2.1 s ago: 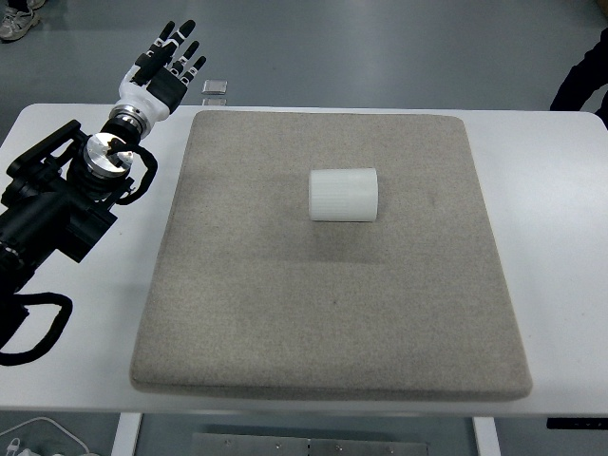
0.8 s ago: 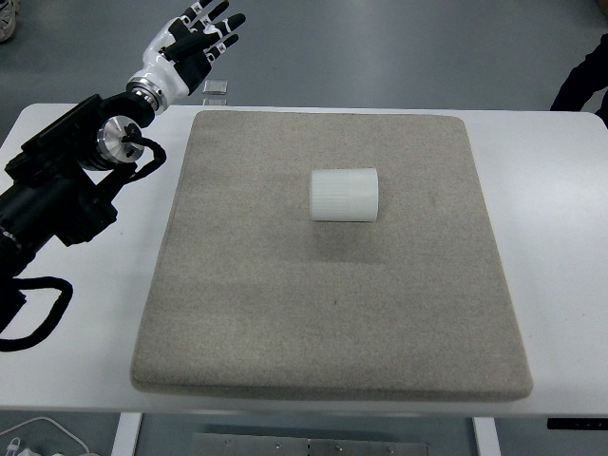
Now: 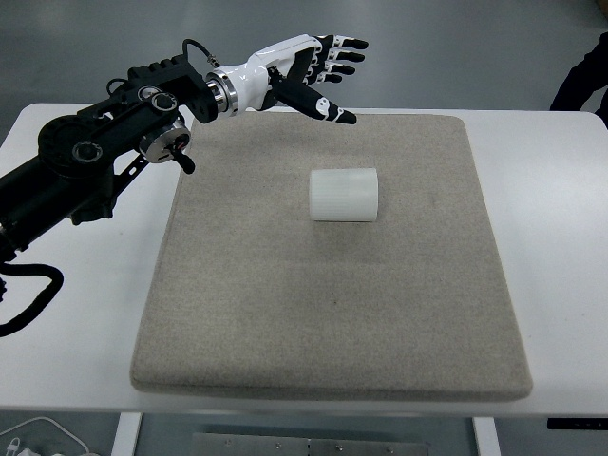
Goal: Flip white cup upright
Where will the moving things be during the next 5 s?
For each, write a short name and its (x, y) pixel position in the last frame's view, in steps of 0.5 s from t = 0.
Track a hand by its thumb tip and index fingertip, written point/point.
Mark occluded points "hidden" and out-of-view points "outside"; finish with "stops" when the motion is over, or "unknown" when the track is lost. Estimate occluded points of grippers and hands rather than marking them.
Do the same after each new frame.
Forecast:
white cup: (344, 195) (344, 195) (344, 195) (344, 195) (344, 195) (343, 196) (341, 198) (339, 199) (343, 160) (330, 100) (302, 52)
black and white robot hand: (355, 121)/(367, 44) (349, 152)/(369, 81) (342, 183)/(372, 119) (338, 209)/(375, 150) (344, 214)/(382, 157) (350, 220)/(387, 165) (353, 228)/(389, 175) (353, 226)/(385, 186) (362, 184)/(389, 140) (353, 119)/(372, 70) (320, 53)/(328, 21)

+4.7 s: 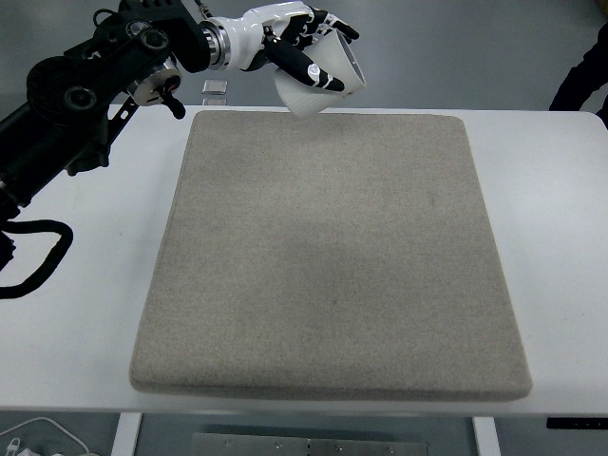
white cup: (319, 73) (291, 38) (264, 35) (243, 59) (242, 93) (255, 129) (270, 148) (275, 157) (275, 160) (272, 165) (268, 170)
black and white robot hand: (343, 88)/(358, 37) (304, 31)/(308, 11) (270, 22)/(265, 0) (246, 55)/(238, 5) (246, 96)/(240, 36) (262, 134)/(258, 79) (280, 151)/(273, 99) (286, 160)/(279, 110) (286, 164)/(276, 107) (283, 154)/(271, 92) (280, 143)/(267, 76)

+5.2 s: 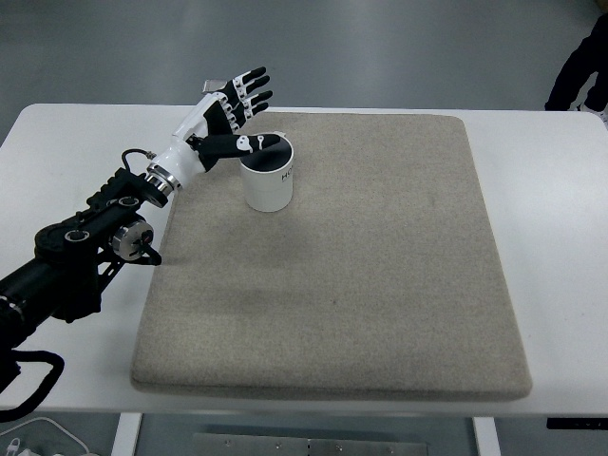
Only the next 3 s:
black and white robot hand: (279, 139)/(265, 69) (265, 60)/(241, 0) (232, 15)/(200, 0) (215, 9)/(181, 0) (207, 28)/(181, 10) (198, 36)/(181, 33) (199, 42)/(187, 45)

